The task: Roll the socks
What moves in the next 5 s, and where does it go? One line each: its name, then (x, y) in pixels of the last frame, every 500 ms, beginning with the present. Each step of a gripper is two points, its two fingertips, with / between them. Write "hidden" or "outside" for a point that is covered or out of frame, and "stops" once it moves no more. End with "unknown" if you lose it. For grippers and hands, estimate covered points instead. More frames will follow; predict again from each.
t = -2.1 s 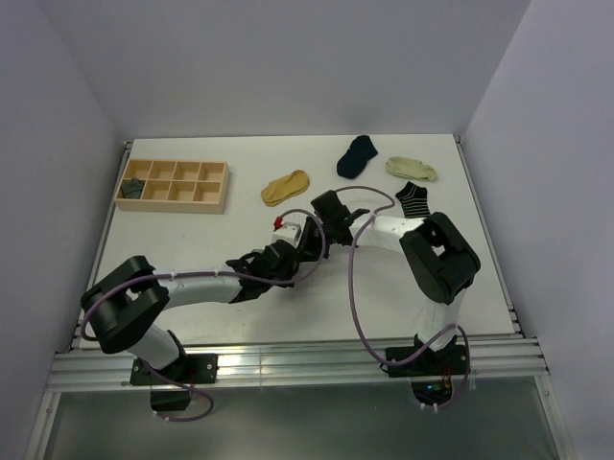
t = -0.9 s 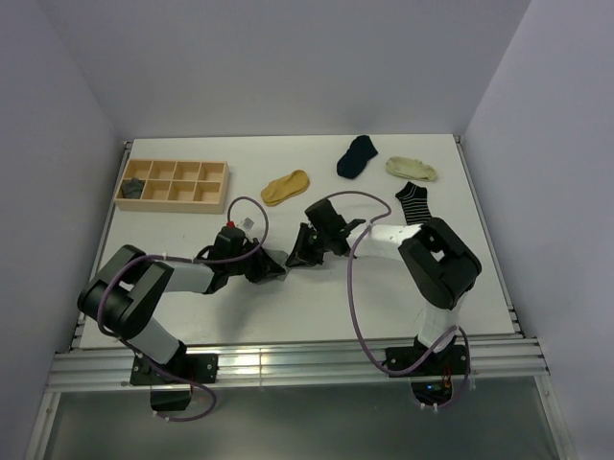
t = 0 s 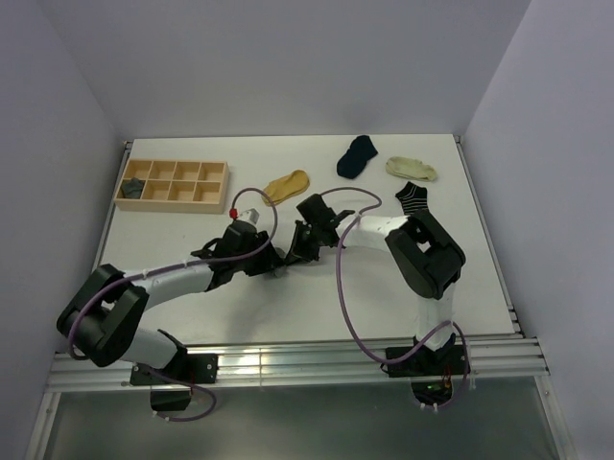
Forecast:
grey sock: (266, 262) (263, 258) (263, 258) (263, 258) (264, 255) (279, 257) (277, 257) (275, 258) (274, 258) (274, 258) (271, 254)
robot's left gripper: (272, 266)/(283, 263) (287, 270)/(297, 273) (281, 269)/(290, 273) (280, 270)/(289, 274) (283, 268)/(283, 268) (297, 267)/(297, 267) (294, 265)/(294, 265) (295, 264)/(295, 264) (294, 264)/(294, 264) (284, 263)/(295, 263) (293, 260)/(306, 264)
robot's right gripper: (286, 262)/(287, 263) (288, 264)/(289, 265) (287, 265)/(289, 265) (288, 264)/(289, 265) (290, 263)/(291, 263) (296, 243)/(302, 246) (300, 251)/(304, 253) (295, 255)/(298, 257) stops

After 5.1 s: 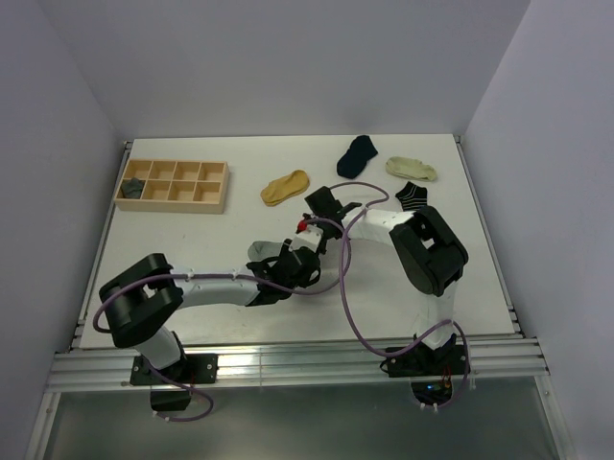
robot's left gripper: (293, 261)/(305, 267) (290, 261)/(301, 266) (289, 260)/(299, 265) (290, 262)/(294, 264) (294, 266)/(294, 266) (285, 263)/(285, 263) (279, 262)/(279, 262) (279, 267)/(279, 267) (279, 268)/(279, 268) (274, 269)/(277, 265) (276, 252)/(290, 251)
robot's right gripper: (294, 256)/(295, 257) (294, 257)/(294, 257) (294, 256)/(295, 257) (293, 256)/(294, 257) (300, 254)/(303, 256) (298, 244)/(303, 246) (289, 249)/(293, 250) (281, 255)/(285, 256) (284, 259)/(285, 260) stops

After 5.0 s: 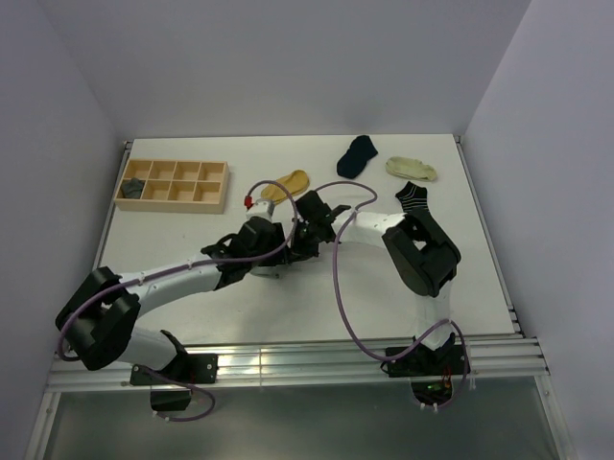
robot's left gripper: (276, 252)/(290, 251) (282, 269)/(295, 274) (281, 268)/(294, 274) (277, 269)/(290, 275) (282, 269)/(282, 269) (290, 266)/(290, 266) (284, 262)/(284, 262) (284, 264)/(284, 264) (283, 264)/(283, 264) (282, 264)/(282, 264) (272, 259)/(284, 255)
robot's right gripper: (288, 261)/(288, 261) (289, 261)/(289, 261) (288, 262)/(288, 262) (288, 262)/(288, 262) (287, 261)/(287, 261) (301, 245)/(306, 247) (297, 248)/(300, 249) (289, 254)/(292, 255) (284, 254)/(286, 255) stops

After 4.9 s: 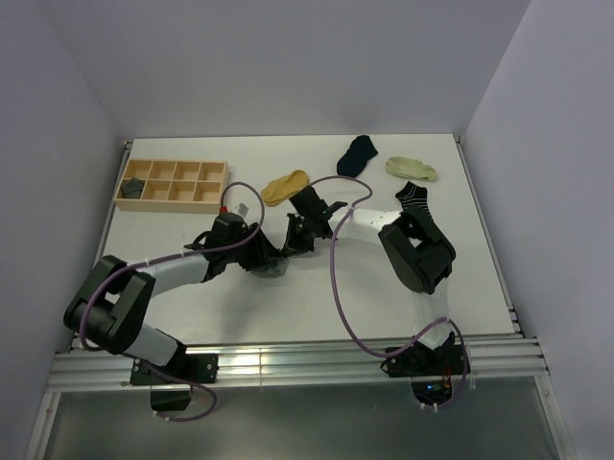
grey sock: (269, 264) hidden hidden (273, 264) (269, 267) (270, 270) (272, 271) (284, 267) (295, 263) stops
robot's left gripper: (270, 260)/(281, 255) (280, 260)/(295, 261) (277, 266)/(286, 267) (280, 271)/(280, 271) (267, 275)/(267, 275) (270, 277)/(270, 277) (273, 278)/(273, 278) (281, 276)/(281, 276) (295, 274)/(295, 274) stops
robot's right gripper: (283, 256)/(283, 256) (284, 256)/(284, 256) (283, 256)/(283, 256) (292, 258)/(293, 259) (289, 248)/(293, 249) (278, 250)/(281, 251) (265, 268)/(267, 268) (289, 260)/(290, 260) (300, 249)/(302, 249) (307, 260)/(308, 260) (301, 261)/(302, 261)

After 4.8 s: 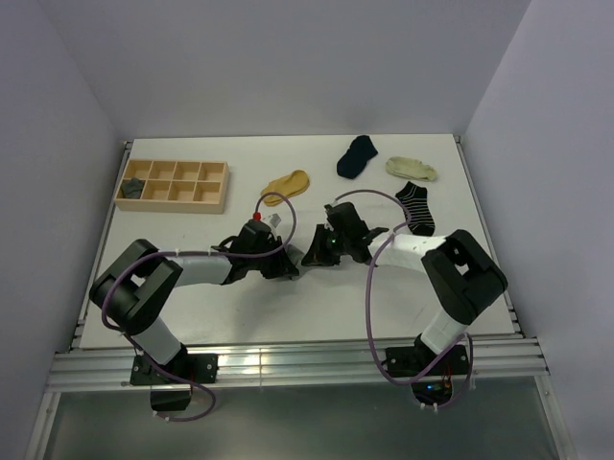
robot's left gripper: (297, 272)/(297, 272) (297, 272)/(297, 272) (292, 270)/(295, 270) (288, 265)/(303, 270) (287, 263)/(302, 273) (295, 265)/(307, 275) (296, 265)/(301, 269) (301, 264)/(304, 266) (303, 262)/(305, 262) stops
robot's right gripper: (303, 262)/(303, 262) (301, 262)/(301, 263) (298, 260)/(299, 260) (297, 260)/(297, 260) (297, 261)/(297, 261) (296, 261)/(296, 261) (297, 260)/(297, 260) (314, 240)/(316, 240) (315, 251)/(316, 251) (305, 254)/(307, 254) (301, 250)/(302, 251)

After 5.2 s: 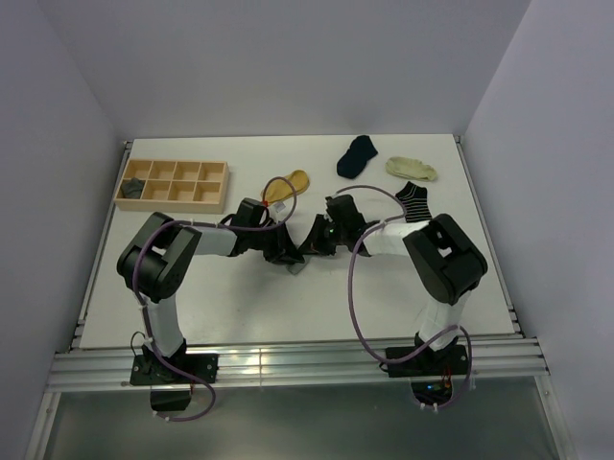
robot's left gripper: (301, 262)/(303, 261) (294, 262)/(297, 261) (286, 259)/(300, 262) (288, 255)/(304, 264) (289, 259)/(300, 268) (297, 264)/(297, 264) (302, 258)/(302, 258) (301, 258)/(301, 258) (300, 259)/(300, 259) (300, 259)/(300, 259) (294, 257)/(299, 255)
robot's right gripper: (299, 251)/(300, 251) (296, 251)/(296, 251) (296, 251)/(296, 251) (295, 251)/(295, 251) (294, 251)/(294, 251) (296, 251)/(296, 251) (311, 242)/(314, 243) (312, 243)/(314, 244) (306, 243)/(307, 244) (301, 242)/(302, 243) (301, 242)/(301, 242)

